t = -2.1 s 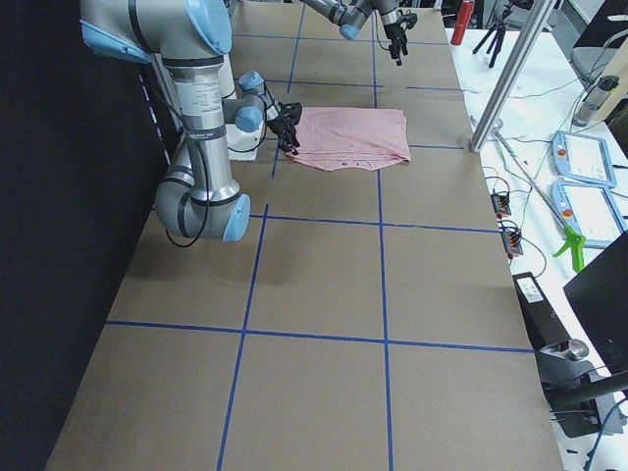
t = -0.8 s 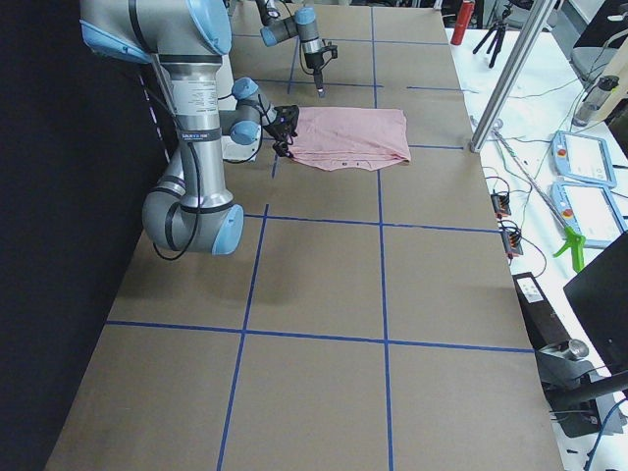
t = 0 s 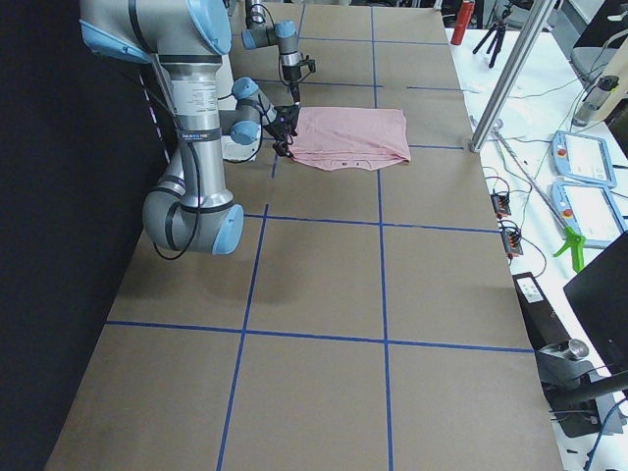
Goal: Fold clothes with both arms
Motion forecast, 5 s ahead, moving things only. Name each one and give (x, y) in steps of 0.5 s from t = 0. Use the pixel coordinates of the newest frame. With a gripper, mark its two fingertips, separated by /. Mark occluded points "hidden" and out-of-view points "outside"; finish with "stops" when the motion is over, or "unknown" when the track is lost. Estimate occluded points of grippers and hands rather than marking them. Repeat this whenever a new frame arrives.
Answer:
pink shirt: (350, 137) (350, 137) (350, 137) (350, 137) (350, 137) (350, 137) (350, 137) (350, 137) (350, 136) (343, 135) (323, 133)
robot's left gripper: (296, 109)/(297, 113) (291, 111)/(292, 114) (291, 113)/(291, 113) (291, 113)/(291, 113) (291, 112)/(291, 112) (291, 112)/(291, 112) (291, 112)/(291, 112) (292, 112)/(292, 112) (292, 112)/(292, 112) (287, 95)/(287, 95) (272, 63)/(272, 63)
robot's right gripper: (296, 137)/(292, 156) (296, 137)/(292, 156) (296, 136)/(292, 155) (299, 134)/(294, 150) (303, 145)/(298, 156) (303, 148)/(298, 158) (301, 149)/(296, 159) (300, 151)/(296, 159) (299, 154)/(298, 155) (294, 136)/(294, 137) (282, 117)/(281, 118)

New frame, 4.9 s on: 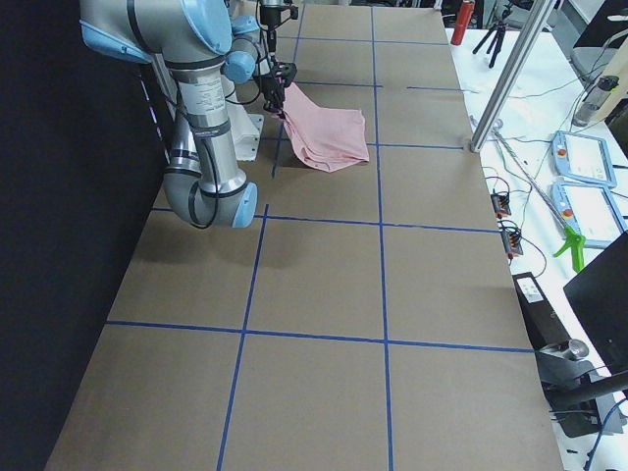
pink shirt: (323, 132) (323, 135) (323, 137) (324, 140) (326, 140) (329, 141) stops
robot's left gripper: (272, 63)/(272, 63) (289, 76)/(289, 76) (319, 96)/(319, 96) (330, 104)/(330, 104) (333, 105)/(333, 105) (337, 102)/(336, 103) (345, 88)/(344, 96) (345, 85)/(343, 95) (345, 85)/(343, 95) (344, 85)/(343, 95) (347, 80)/(344, 90)
robot's right gripper: (282, 117)/(282, 118) (294, 125)/(294, 125) (327, 139)/(327, 140) (342, 145)/(342, 146) (349, 150)/(349, 150) (353, 149)/(352, 153) (348, 131)/(343, 146) (331, 138)/(329, 151) (350, 145)/(348, 157) (378, 152)/(375, 164) (383, 150)/(383, 165)

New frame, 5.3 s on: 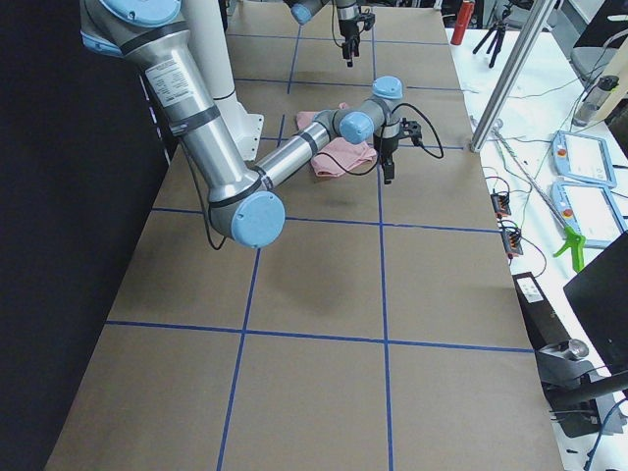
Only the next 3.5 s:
robot's left gripper: (356, 61)/(350, 70) (370, 18)/(361, 28) (368, 1)/(361, 11) outside/(352, 2) outside/(348, 1) stops
robot's right gripper: (382, 164)/(387, 182) (373, 230)/(383, 254) (334, 297)/(338, 329) (322, 308)/(324, 341) (318, 311)/(320, 344) stops

